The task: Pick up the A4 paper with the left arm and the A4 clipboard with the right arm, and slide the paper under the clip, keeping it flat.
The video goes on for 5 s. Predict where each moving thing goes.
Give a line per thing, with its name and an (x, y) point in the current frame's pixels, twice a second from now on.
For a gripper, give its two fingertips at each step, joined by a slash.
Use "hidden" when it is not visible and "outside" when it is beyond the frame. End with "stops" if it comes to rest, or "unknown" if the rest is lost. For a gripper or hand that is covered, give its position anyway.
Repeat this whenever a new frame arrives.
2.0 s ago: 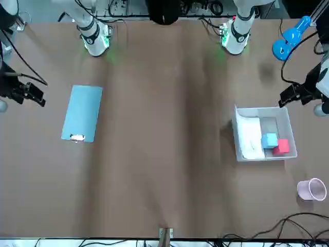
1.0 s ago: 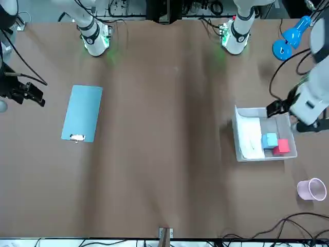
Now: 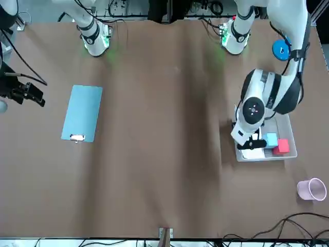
white A4 paper: (249, 136) (249, 136) (249, 136) (249, 136) (249, 136) (248, 135) (249, 131) (250, 126) (248, 121) (239, 128) (236, 141)
left gripper: (43, 106)/(45, 101) (44, 122)/(47, 118) (44, 138)/(49, 134) (50, 150)/(57, 147) (60, 156)/(66, 152) (70, 152)/(75, 149) (74, 147)/(78, 143) (75, 145)/(79, 139) (75, 145)/(79, 138) (76, 145)/(80, 138) (77, 143)/(80, 139)
right gripper: (235, 131)/(233, 126) (236, 132)/(232, 129) (237, 134)/(231, 132) (238, 135)/(232, 134) (237, 136)/(235, 135) (239, 133)/(237, 132) (244, 127)/(242, 125) (250, 122)/(248, 120) (250, 123)/(248, 120) (248, 132)/(246, 130) (249, 142)/(247, 141)

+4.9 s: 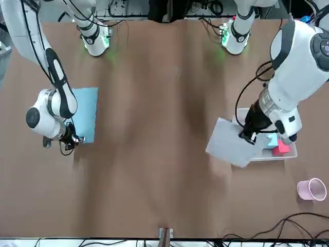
blue clipboard: (80, 116) (80, 116) (80, 117) (83, 119) (88, 123) (94, 127) (113, 127) (142, 126) (158, 131) (161, 132) (161, 132)
white A4 paper: (236, 143) (238, 137) (237, 138) (237, 139) (238, 139) (239, 139) (239, 139) (240, 139) (240, 139) (239, 139) (225, 137)
left gripper: (77, 143)/(80, 139) (77, 143)/(80, 139) (77, 144)/(80, 141) (80, 146)/(83, 143) (84, 149)/(87, 146) (88, 153)/(91, 150) (108, 153)/(111, 150) (138, 151)/(141, 149) (158, 158)/(161, 156) (162, 161)/(166, 157) (142, 168)/(146, 164)
right gripper: (249, 143)/(247, 141) (247, 142)/(245, 140) (247, 141)/(245, 140) (247, 141)/(245, 140) (248, 142)/(246, 140) (249, 142)/(247, 140) (250, 142)/(247, 140) (250, 142)/(248, 140) (250, 142)/(248, 140) (249, 142)/(247, 140) (235, 137)/(233, 136)

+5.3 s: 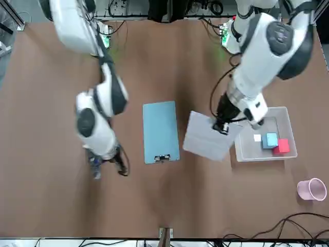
white A4 paper: (211, 136) (181, 126) (168, 118) (168, 131) (170, 150) (160, 150) (158, 146) (157, 135) (156, 126) (158, 126) (160, 126)
left gripper: (121, 174)/(126, 171) (81, 154)/(84, 150) (55, 116)/(57, 111) (46, 108)/(48, 103) (40, 108)/(42, 103) (35, 120)/(37, 115) (36, 119)/(38, 114) stops
right gripper: (222, 133)/(220, 132) (188, 120)/(186, 119) (174, 112)/(172, 111) (172, 124)/(171, 122) (171, 140)/(173, 137) (161, 139)/(163, 136) (157, 129)/(159, 127) (154, 117)/(156, 115) (153, 107)/(154, 105) (156, 107)/(157, 106) (158, 109)/(159, 106)

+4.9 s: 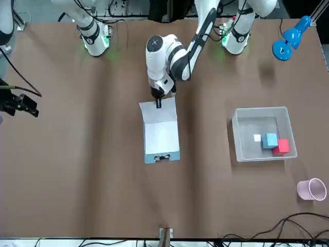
right gripper: (158, 108)/(159, 106) (159, 110)/(160, 108) (159, 113)/(160, 110) (158, 114)/(159, 110) (157, 116)/(158, 110) (157, 110)/(156, 107) (173, 118)/(172, 114) (202, 126)/(200, 123) (242, 128)/(239, 125) (266, 121)/(264, 117) (276, 105)/(274, 101)

